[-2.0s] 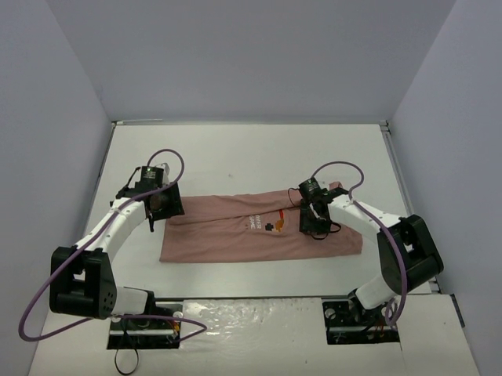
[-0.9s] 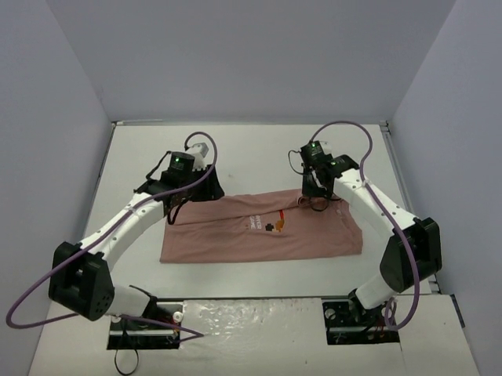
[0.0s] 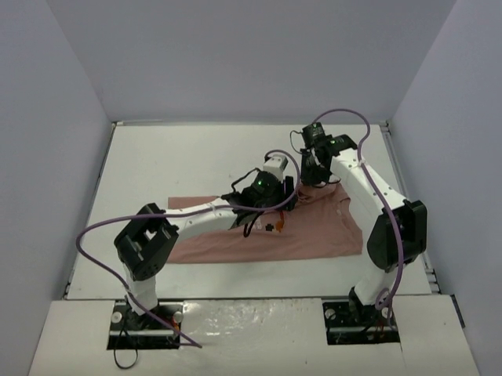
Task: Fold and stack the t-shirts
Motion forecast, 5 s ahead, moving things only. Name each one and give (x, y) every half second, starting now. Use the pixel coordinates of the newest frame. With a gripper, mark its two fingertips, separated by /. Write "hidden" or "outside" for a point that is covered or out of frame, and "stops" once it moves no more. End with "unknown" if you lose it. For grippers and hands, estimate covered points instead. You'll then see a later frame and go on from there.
robot's left gripper: (285, 195)/(296, 197) (290, 195)/(301, 196) (292, 192)/(298, 192) (294, 194)/(294, 194) (304, 209)/(304, 209) (308, 228)/(310, 229) (265, 213)/(274, 215) (188, 202)/(198, 200) (182, 209)/(190, 207) (182, 207)/(187, 205) (181, 205)/(186, 204)
robot's right gripper: (305, 183)/(305, 183) (303, 181)/(303, 181) (303, 181)/(303, 181) (306, 183)/(306, 183) (317, 202)/(317, 202) (325, 225)/(327, 225) (325, 203)/(335, 205) (336, 197)/(343, 199) (333, 193)/(338, 194) (339, 184)/(339, 184) (338, 177)/(338, 177)

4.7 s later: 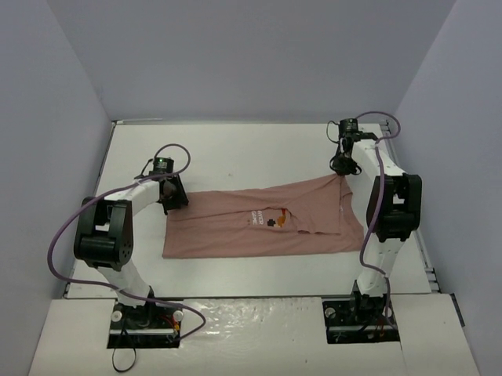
pink t-shirt: (267, 221) (267, 220) (267, 219) (264, 217) (262, 216) (260, 216) (260, 215) (256, 211) (252, 207) stops
robot's left gripper: (182, 206)/(186, 204) (181, 205)/(185, 203) (179, 191)/(184, 190) (179, 198)/(184, 196) (176, 195)/(181, 193) (172, 185)/(181, 182) (178, 201)/(188, 201) (178, 223)/(188, 220) (204, 241)/(215, 240) (198, 223)/(209, 223) (198, 228)/(209, 228)
robot's right gripper: (340, 174)/(340, 174) (338, 172)/(338, 172) (332, 170)/(338, 171) (330, 185)/(335, 187) (340, 186)/(345, 187) (337, 176)/(344, 178) (320, 209)/(327, 212) (304, 171)/(311, 173) (277, 139)/(287, 140) (283, 162)/(294, 164) (283, 183)/(293, 185)

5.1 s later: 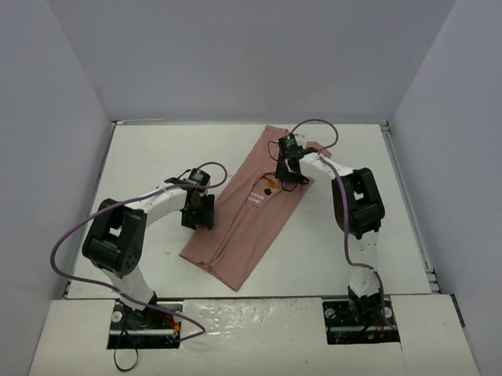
pink t-shirt: (253, 207) (259, 200) (264, 195) (264, 196) (266, 194) (270, 193) (273, 193) (275, 189) (277, 183) stops
robot's left gripper: (198, 228)/(210, 228) (233, 232)/(244, 230) (220, 221)/(232, 220) (210, 227)/(222, 228) (213, 234)/(225, 234) (216, 238)/(228, 238) (229, 204)/(240, 204) (234, 193)/(245, 193) (221, 189)/(238, 189) (230, 239)/(247, 238) (238, 242)/(253, 240)
robot's right gripper: (282, 178)/(292, 180) (277, 159)/(286, 159) (286, 156)/(298, 155) (276, 225)/(288, 223) (284, 232)/(295, 231) (298, 221)/(310, 222) (293, 205)/(304, 205) (293, 191)/(304, 190) (302, 178)/(314, 179) (308, 226)/(320, 229) (309, 231)/(320, 235)

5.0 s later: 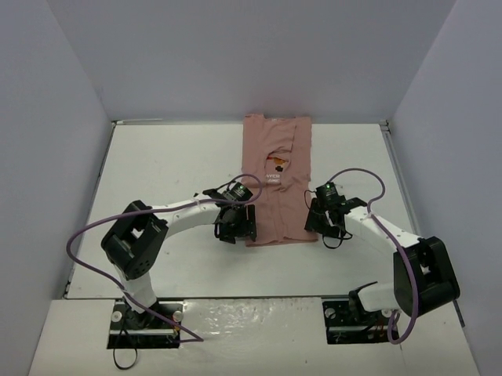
pink t-shirt: (278, 181) (278, 181) (278, 183) (273, 190) (269, 190) (270, 179) (271, 174) stops
robot's left gripper: (238, 242)/(254, 240) (242, 242)/(253, 241) (251, 242)/(251, 242) (235, 248)/(235, 248) (223, 262)/(223, 262) (230, 202)/(230, 202) (234, 188)/(234, 188) (235, 180)/(236, 180) (232, 172)/(237, 172) (231, 195)/(235, 194) (234, 208)/(238, 207)
robot's right gripper: (309, 231)/(321, 235) (307, 234)/(319, 237) (311, 235)/(315, 237) (314, 237)/(314, 237) (308, 255)/(308, 255) (306, 197)/(306, 197) (305, 183)/(305, 183) (305, 184)/(305, 184) (305, 169)/(311, 169) (289, 162)/(296, 161) (262, 194)/(267, 193)

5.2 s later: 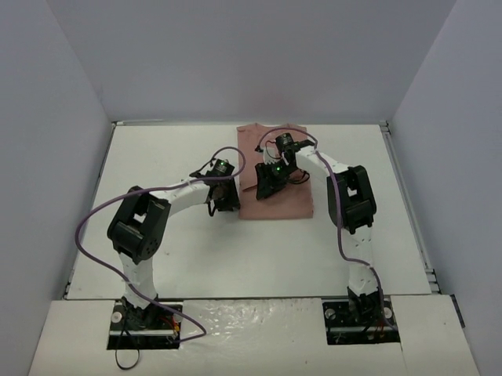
pink t-shirt: (275, 172) (274, 171) (274, 171) (274, 171) (272, 172) (269, 184) stops
robot's left gripper: (234, 208)/(238, 207) (229, 213)/(233, 212) (226, 211)/(230, 210) (245, 192)/(248, 192) (249, 206)/(250, 206) (235, 227)/(236, 226) (243, 186)/(246, 186) (244, 191)/(246, 190) (236, 186)/(239, 185) (229, 220)/(232, 219) (234, 229)/(237, 228)
robot's right gripper: (258, 198)/(262, 196) (255, 182)/(260, 180) (262, 159)/(269, 157) (297, 181)/(297, 181) (295, 211)/(295, 211) (295, 231)/(295, 231) (288, 183)/(288, 183) (292, 199)/(292, 199) (296, 189)/(296, 189) (294, 227)/(294, 227) (298, 236)/(298, 236)

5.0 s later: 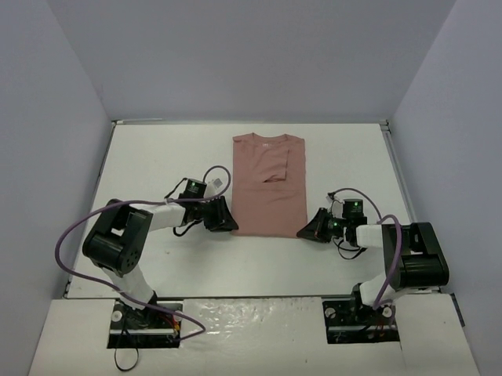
pink t-shirt: (269, 186) (269, 186) (269, 186) (269, 186) (269, 186) (270, 188) (271, 198) (262, 211) (261, 200) (263, 196) (266, 193)
robot's left gripper: (234, 229)/(237, 227) (218, 216)/(228, 213) (219, 236)/(236, 233) (224, 233)/(239, 230) (235, 233)/(239, 233) (238, 233)/(238, 233) (230, 242)/(230, 242) (217, 247)/(217, 247) (219, 193)/(219, 193) (226, 176)/(226, 176) (232, 173)/(232, 173)
robot's right gripper: (298, 236)/(298, 236) (312, 206)/(316, 207) (307, 224)/(324, 229) (304, 232)/(319, 237) (300, 232)/(315, 237) (299, 229)/(302, 230) (303, 243)/(303, 243) (297, 249)/(297, 249) (298, 208)/(298, 208) (299, 193)/(299, 193) (302, 185)/(302, 185)

